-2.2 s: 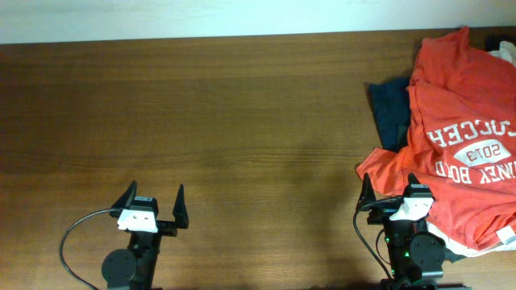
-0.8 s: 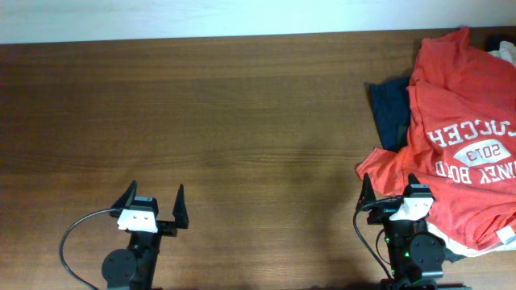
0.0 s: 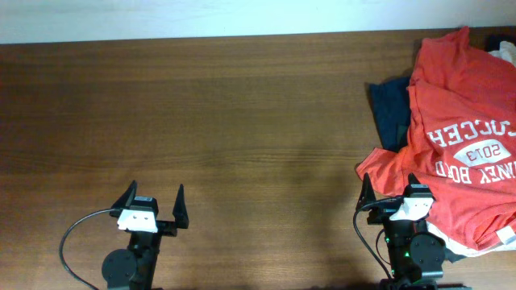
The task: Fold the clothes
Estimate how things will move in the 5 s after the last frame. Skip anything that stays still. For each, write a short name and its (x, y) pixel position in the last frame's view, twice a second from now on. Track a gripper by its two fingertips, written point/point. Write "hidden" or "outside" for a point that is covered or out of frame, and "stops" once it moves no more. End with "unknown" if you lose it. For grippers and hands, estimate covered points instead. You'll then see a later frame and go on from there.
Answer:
red soccer T-shirt: (461, 145) (461, 145) (461, 145) (461, 142) (440, 136) (378, 137) (368, 141) (368, 142) (368, 142) (334, 136) (289, 131)
robot's left gripper: (135, 183)/(179, 187) (136, 179)/(179, 182) (152, 171)/(189, 172) (154, 170)/(190, 172) (153, 170)/(190, 171) (157, 170)/(193, 172) (209, 164)/(238, 171) (248, 156)/(249, 157) (225, 152)/(255, 160) (241, 159)/(241, 159) (100, 118)/(134, 105)
robot's right gripper: (366, 175)/(408, 175) (368, 167)/(411, 168) (353, 172)/(383, 173) (366, 176)/(366, 176) (347, 117)/(347, 117) (236, 139)/(253, 127) (326, 132)/(363, 132) (329, 136)/(366, 136) stops

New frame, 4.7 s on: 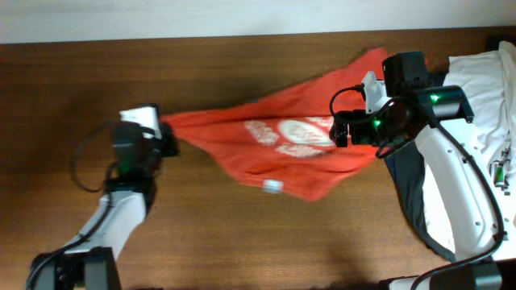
red soccer T-shirt: (305, 130) (275, 132) (245, 125) (225, 120) (218, 119) (211, 118) (213, 118) (213, 119) (213, 123) stops
robot's left gripper: (161, 121)/(161, 121) (174, 173)/(205, 165) (202, 173)/(202, 173) (115, 150)/(146, 129) (231, 150)/(256, 164) (240, 147)/(257, 161) (246, 158)/(246, 158) (164, 161)/(164, 161) (183, 172)/(183, 172) (184, 170)/(184, 170) (184, 168)/(184, 168)
robot's right gripper: (331, 136)/(369, 136) (331, 137)/(370, 137) (332, 137)/(370, 138) (334, 137)/(373, 137) (334, 137)/(373, 137) (334, 137)/(373, 137) (334, 137)/(373, 137) (331, 131)/(369, 133) (320, 105)/(346, 112) (336, 115)/(337, 116) (353, 136)/(384, 141)

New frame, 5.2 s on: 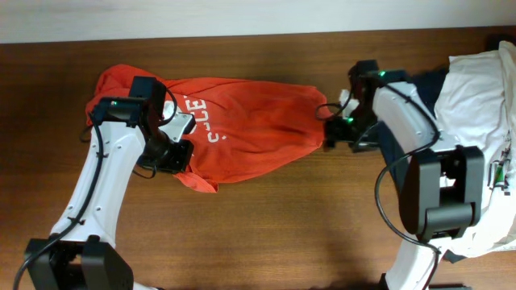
red soccer T-shirt: (211, 126) (211, 126) (220, 131) (234, 140) (248, 148) (246, 143) (244, 138) stops
robot's left gripper: (184, 168)/(184, 168) (184, 167)/(184, 167) (190, 174)/(190, 174) (227, 206)/(255, 224) (168, 184)/(193, 165) (159, 167)/(159, 167) (137, 171)/(153, 159) (199, 180)/(211, 177) (188, 182)/(211, 174) (199, 174)/(206, 172) (167, 157)/(167, 157)
robot's right gripper: (324, 149)/(351, 151) (314, 136)/(327, 140) (380, 172)/(380, 172) (383, 171)/(383, 171) (382, 170)/(383, 170) (382, 170)/(383, 170) (381, 170)/(382, 170) (381, 169)/(382, 170) (381, 169)/(382, 169) (381, 169)/(382, 169) (385, 155)/(386, 155)

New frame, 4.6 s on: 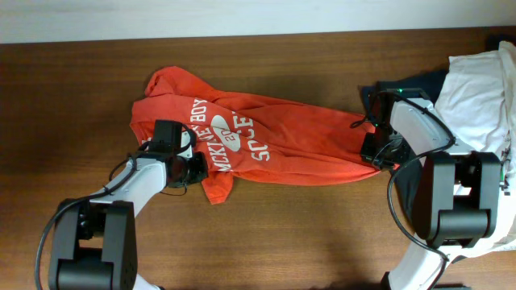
red soccer T-shirt: (244, 137) (241, 141) (239, 146) (239, 148) (239, 148) (239, 148) (239, 150) (249, 128) (259, 106) (261, 73) (258, 34)
robot's left gripper: (202, 170)/(202, 170) (162, 157)/(162, 157) (191, 196)/(191, 196) (196, 221)/(201, 220) (193, 211)/(206, 209) (197, 210)/(197, 210) (196, 204)/(208, 203) (208, 226)/(208, 226) (112, 102)/(112, 102) (49, 43)/(49, 43) outside
robot's right gripper: (381, 169)/(382, 169) (390, 147)/(390, 147) (390, 148)/(391, 148) (390, 147)/(391, 148) (390, 147)/(391, 147) (391, 149)/(391, 149) (391, 149)/(391, 149) (391, 151)/(391, 151) (412, 101)/(413, 101) (454, 48)/(455, 48) outside

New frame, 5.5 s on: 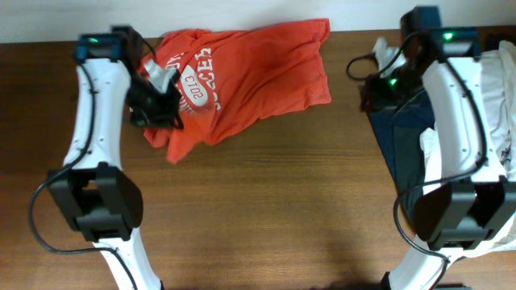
red soccer T-shirt: (237, 79) (236, 81) (234, 82) (246, 99) (266, 126) (264, 126) (264, 126) (259, 129) (255, 135) (250, 147) (251, 138)
robot's left gripper: (180, 119)/(180, 119) (168, 145)/(168, 145) (168, 142)/(168, 142) (169, 148)/(169, 148) (192, 199)/(192, 199) (135, 144)/(167, 134) (154, 151)/(154, 151) (121, 171)/(137, 161) (161, 199)/(176, 189) (158, 213)/(158, 213) (136, 205)/(136, 205)
robot's right gripper: (365, 104)/(376, 104) (308, 102)/(331, 107) (317, 96)/(328, 100) (388, 149)/(388, 149) (401, 191)/(401, 191) (402, 187)/(402, 187) (402, 186)/(402, 186) (397, 184)/(398, 184) (398, 183)/(398, 183) (398, 190)/(399, 190) (402, 180)/(402, 180)

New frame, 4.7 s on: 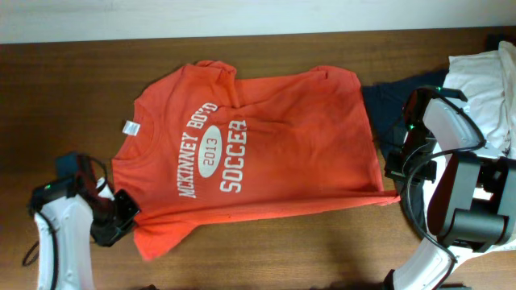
red soccer T-shirt: (248, 151) (251, 133) (250, 129) (252, 129) (251, 131) (249, 143) (246, 155) (245, 163) stops
robot's left gripper: (135, 223)/(135, 223) (130, 161)/(130, 161) (147, 126)/(151, 124) (126, 165)/(143, 154) (117, 172)/(133, 162) (119, 202)/(119, 202) (95, 168)/(114, 155) (182, 84)/(205, 85) (198, 91)/(198, 91) (181, 94)/(181, 94) (179, 108)/(179, 108)
robot's right gripper: (398, 196)/(399, 196) (391, 138)/(391, 138) (373, 103)/(376, 104) (365, 142)/(377, 146) (365, 159)/(366, 159) (373, 190)/(373, 190) (379, 163)/(393, 167) (372, 151)/(386, 156) (371, 117)/(385, 121) (341, 96)/(356, 98) (334, 99)/(334, 100)

